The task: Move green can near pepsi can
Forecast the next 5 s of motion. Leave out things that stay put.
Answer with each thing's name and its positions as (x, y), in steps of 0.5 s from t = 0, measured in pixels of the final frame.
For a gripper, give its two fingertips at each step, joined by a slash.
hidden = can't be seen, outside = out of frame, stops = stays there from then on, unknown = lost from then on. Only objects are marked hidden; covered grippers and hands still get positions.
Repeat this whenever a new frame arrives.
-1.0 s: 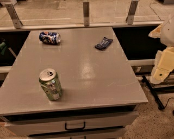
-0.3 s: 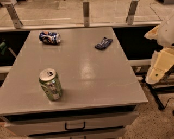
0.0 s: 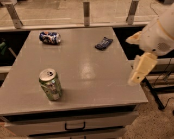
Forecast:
green soda can: (51, 84) (51, 84) (51, 84) (51, 84) (51, 84) (51, 84) (51, 84) (52, 83) (55, 80) (71, 68) (81, 59)
robot gripper with yellow fingers: (126, 41)/(130, 83) (115, 43)/(119, 85) (104, 45)/(108, 87) (97, 47)/(102, 89) (80, 52)/(82, 93) (68, 57)/(70, 96) (56, 62)/(57, 99) (49, 67)/(49, 98) (52, 69)/(50, 88) (69, 57)/(65, 75) (81, 49)/(76, 66)

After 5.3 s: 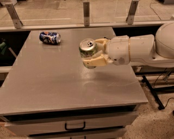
green soda can: (89, 53) (93, 41) (91, 30) (88, 29) (82, 31) (73, 33) (69, 34) (66, 34) (64, 36) stops
robot gripper with yellow fingers: (89, 43)/(83, 60) (93, 32)/(87, 47) (91, 23)/(84, 35) (88, 22)/(82, 34) (82, 24)/(75, 35) (74, 26)/(67, 36) (69, 27)/(63, 36) (66, 27)/(60, 37) (64, 28)/(58, 37) (73, 24)/(60, 39) (81, 20)/(62, 41)

